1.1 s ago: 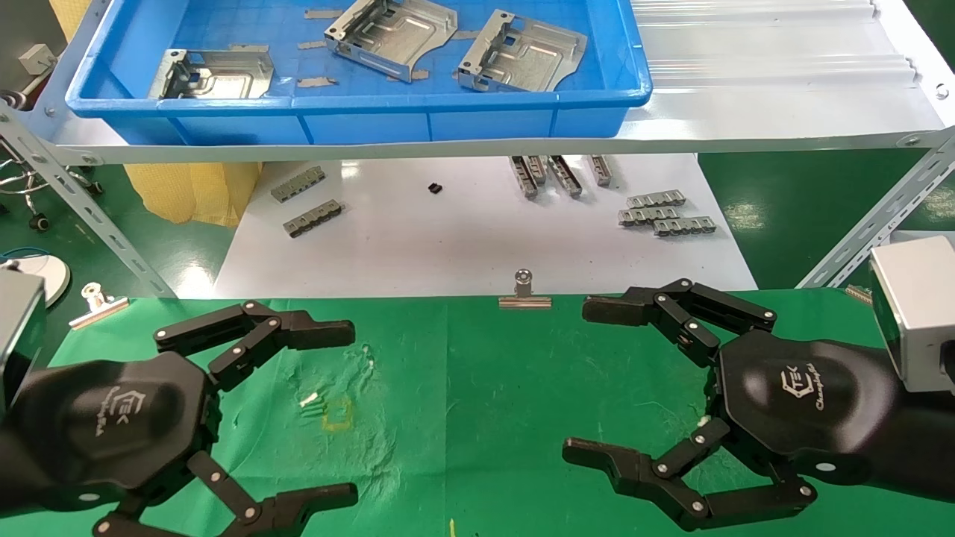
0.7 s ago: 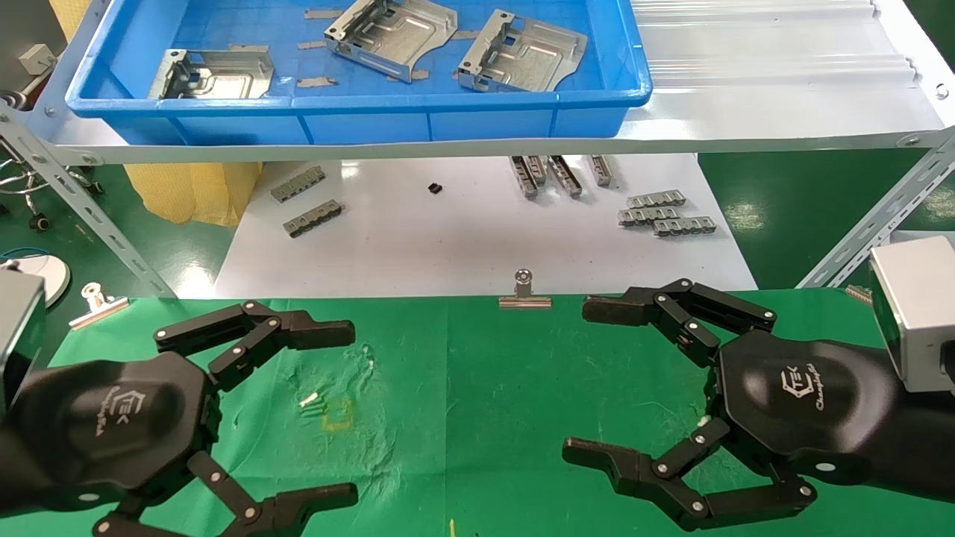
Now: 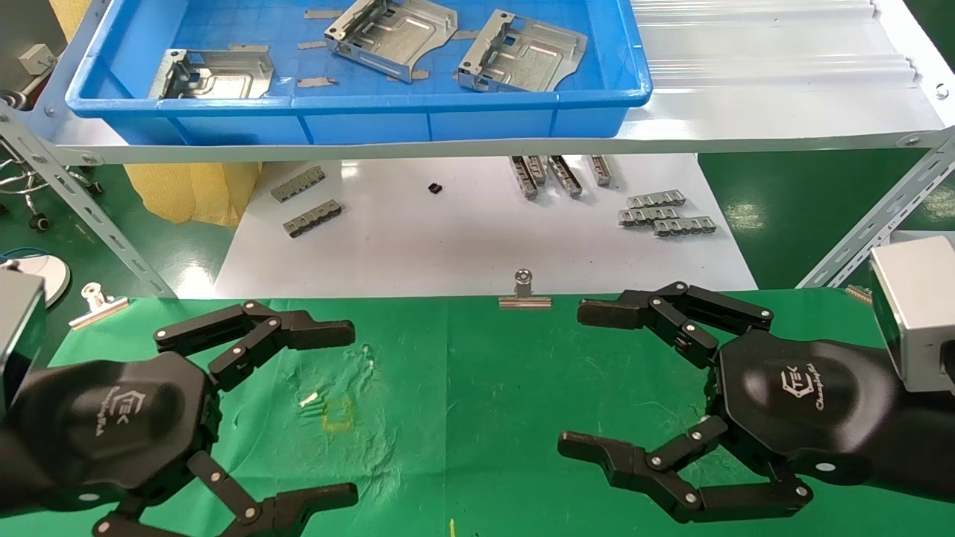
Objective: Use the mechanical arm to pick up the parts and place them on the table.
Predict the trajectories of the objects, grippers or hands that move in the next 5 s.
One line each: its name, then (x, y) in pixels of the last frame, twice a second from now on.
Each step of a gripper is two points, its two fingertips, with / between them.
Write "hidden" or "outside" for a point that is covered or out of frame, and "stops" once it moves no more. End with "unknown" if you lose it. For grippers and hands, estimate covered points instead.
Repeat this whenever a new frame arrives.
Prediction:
stamped metal bracket: (391, 34) (391, 34) (391, 34) (391, 34) (391, 34) (391, 34) (391, 33) (395, 28) (407, 20) (360, 244) (343, 341)
robot's left gripper: (349, 472)/(347, 342) (349, 472)/(347, 342) (362, 373)/(349, 263) (388, 32)/outside outside (383, 10)/outside (378, 9)/outside outside outside (359, 195)/(357, 183) (337, 335)/(338, 325)
robot's right gripper: (570, 443)/(581, 305) (558, 418)/(567, 319) (549, 384)/(554, 345) (549, 368)/(550, 359) (549, 367)/(550, 360) (549, 367)/(550, 360) (549, 368)/(550, 359) (550, 384)/(554, 344) (557, 417)/(566, 320) (570, 442)/(580, 306) (573, 447)/(584, 303)

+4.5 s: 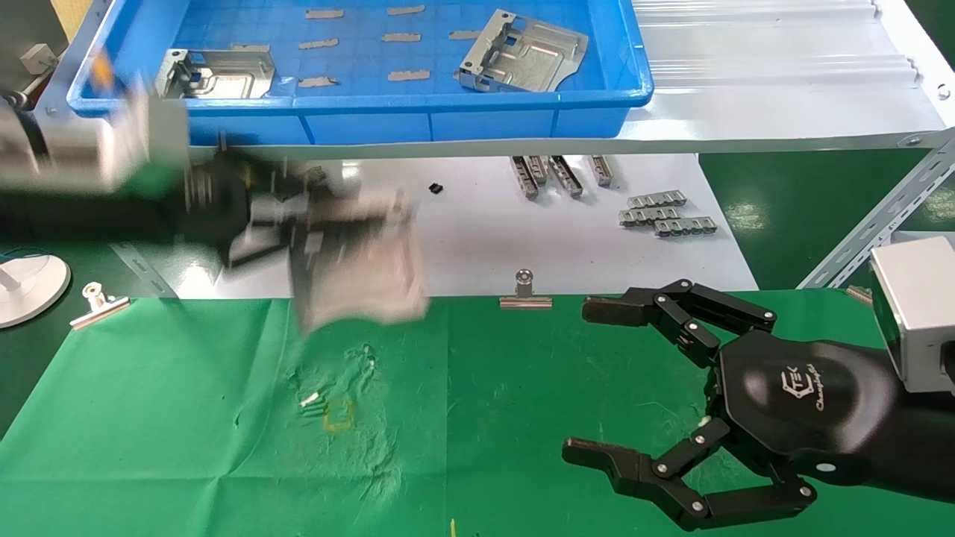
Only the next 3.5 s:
stamped metal bracket: (357, 260) (342, 347) (333, 397) stops
robot's left gripper: (356, 211)/(355, 199) (337, 338)/(338, 328) (339, 353)/(340, 341) (336, 357)/(335, 330) (331, 360)/(326, 305) (336, 350)/(324, 282) (341, 347)/(325, 272) (345, 373)/(331, 283)

